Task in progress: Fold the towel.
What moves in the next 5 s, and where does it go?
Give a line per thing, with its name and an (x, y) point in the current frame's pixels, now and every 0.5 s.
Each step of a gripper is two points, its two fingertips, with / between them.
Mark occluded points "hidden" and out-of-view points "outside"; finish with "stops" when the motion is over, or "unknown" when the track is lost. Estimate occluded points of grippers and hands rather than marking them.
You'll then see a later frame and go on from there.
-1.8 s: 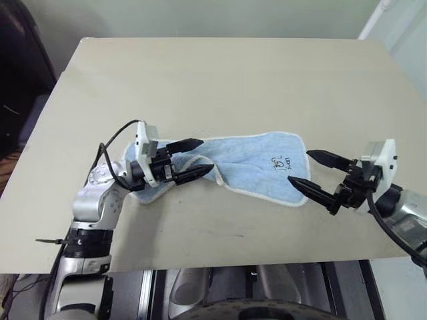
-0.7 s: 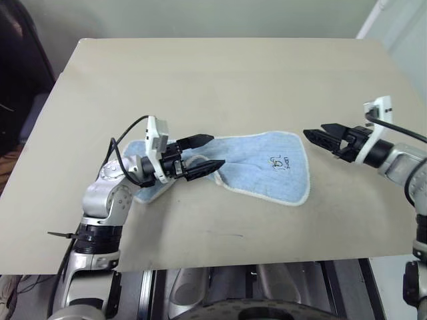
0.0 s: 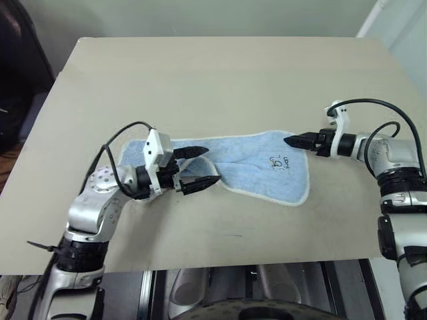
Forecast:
light blue towel: (220, 167) (220, 167) (214, 166) (216, 165) (216, 164) (214, 166) (213, 167) (213, 167) (213, 167) (215, 166) (223, 155)
left gripper: (209, 149)/(222, 177) (204, 146)/(218, 174) (202, 145)/(216, 173) (202, 146)/(216, 173) (206, 145)/(221, 172) (207, 146)/(222, 173) (208, 147)/(222, 174) (209, 148)/(223, 176) (210, 149)/(223, 177) (210, 149)/(223, 177) (175, 123)/(195, 145)
right gripper: (291, 138)/(283, 139) (295, 133)/(283, 137) (286, 135)/(275, 145) (282, 138)/(275, 143) (275, 135)/(270, 140) (268, 146)/(262, 158) (270, 149)/(262, 165) (271, 151)/(264, 168) (270, 157)/(267, 165) (269, 154)/(265, 158) (283, 114)/(279, 118)

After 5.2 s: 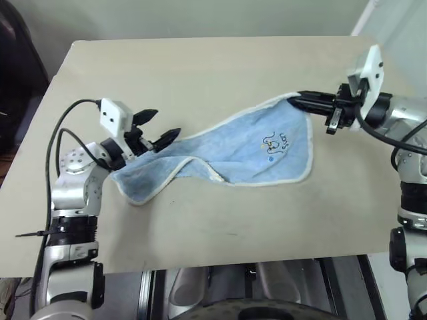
light blue towel: (227, 150) (238, 127) (246, 120) (245, 124) (244, 130) (243, 132) (243, 132) (252, 137) stops
left gripper: (158, 111)/(181, 129) (127, 122)/(149, 135) (127, 131)/(146, 139) (147, 130)/(163, 141) (154, 135)/(165, 143) (156, 139)/(161, 142) (149, 142)/(153, 146) (153, 171)/(159, 182) (148, 159)/(158, 177) (150, 165)/(160, 176) (150, 170)/(156, 174)
right gripper: (291, 95)/(286, 99) (309, 33)/(304, 41) (312, 10)/(305, 20) (306, 19)/(299, 31) (302, 30)/(295, 42) (304, 34)/(297, 46) (311, 41)/(304, 52) (304, 56)/(298, 66) (301, 60)/(294, 70) stops

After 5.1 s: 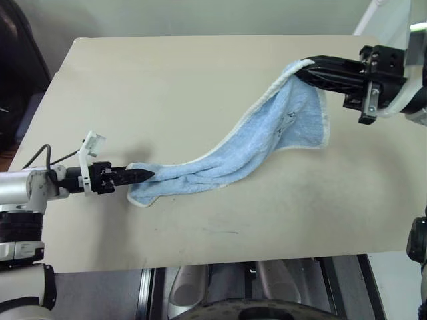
light blue towel: (251, 140) (251, 140) (251, 140) (240, 125) (225, 107) (206, 54) (208, 98) (214, 161) (214, 169) stops
left gripper: (150, 171)/(155, 173) (153, 163)/(158, 161) (151, 163)/(154, 161) (135, 125)/(138, 126) (116, 74)/(119, 76) (82, 12)/(86, 13) (93, 70)/(98, 73) (110, 154)/(115, 158) (113, 153)/(118, 157) (117, 144)/(121, 147) (125, 144)/(129, 147)
right gripper: (300, 63)/(294, 73) (298, 64)/(292, 74) (298, 64)/(292, 74) (308, 47)/(303, 56) (321, 26)/(316, 34) (323, 4)/(318, 7) (323, 71)/(319, 75) (322, 157)/(318, 160) (320, 166)/(316, 169) (318, 161)/(315, 165) (309, 153)/(305, 156)

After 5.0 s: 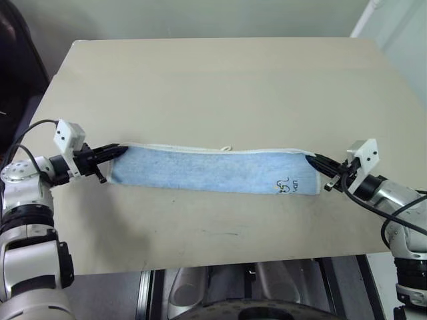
light blue towel: (213, 170) (213, 170) (213, 170) (213, 170) (213, 170) (213, 170) (215, 171) (219, 173) stops
left gripper: (125, 144)/(129, 147) (118, 132)/(130, 143) (99, 97)/(125, 114) (167, 133)/(178, 158) (197, 158)/(204, 186) (201, 160)/(209, 188) (200, 161)/(208, 189) (199, 158)/(208, 186) (199, 155)/(208, 183) (200, 151)/(209, 179) (201, 147)/(211, 175)
right gripper: (309, 153)/(305, 156) (316, 146)/(302, 157) (330, 135)/(312, 144) (302, 170)/(296, 168) (302, 205)/(298, 197) (305, 199)/(303, 188) (303, 194)/(302, 183) (308, 193)/(306, 186) (311, 192)/(308, 188) (310, 185)/(307, 181) (305, 180)/(302, 176)

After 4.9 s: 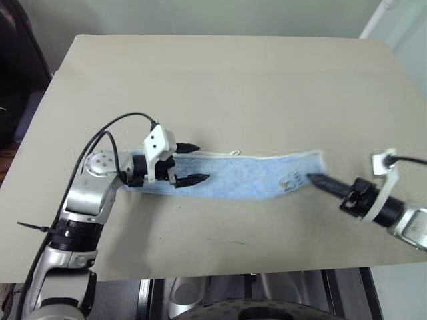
light blue towel: (222, 175) (214, 175) (214, 176) (223, 175) (210, 173) (206, 173) (194, 172) (189, 171) stops
left gripper: (201, 148)/(210, 175) (202, 145)/(212, 172) (201, 147)/(212, 175) (204, 145)/(214, 172) (204, 141)/(214, 168) (204, 141)/(214, 167) (205, 138)/(215, 166) (196, 136)/(208, 163) (187, 133)/(199, 158) (189, 129)/(202, 155) (189, 141)/(200, 166)
right gripper: (309, 179)/(306, 175) (289, 183)/(286, 180) (289, 185)/(286, 181) (312, 185)/(309, 182) (280, 177)/(277, 175) (269, 177)/(266, 176) (225, 180)/(222, 182) (215, 176)/(211, 185) (211, 173)/(204, 191) (228, 140)/(221, 163) (234, 159)/(226, 180)

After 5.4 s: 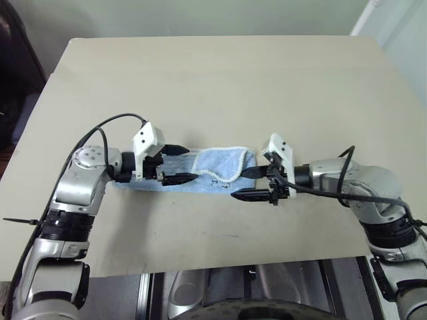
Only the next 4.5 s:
left gripper: (189, 151)/(199, 175) (186, 152)/(195, 177) (185, 137)/(195, 162) (204, 154)/(207, 161) (217, 171)/(218, 173) (216, 177)/(217, 179) (215, 179)/(216, 181) (215, 176)/(216, 178) (197, 143)/(198, 146) (166, 119)/(177, 133)
right gripper: (240, 173)/(230, 194) (220, 157)/(210, 175) (222, 144)/(209, 160) (232, 137)/(228, 142) (232, 147)/(230, 149) (229, 154)/(227, 156) (228, 155)/(226, 157) (228, 154)/(227, 156) (232, 142)/(231, 144) (236, 131)/(227, 146)

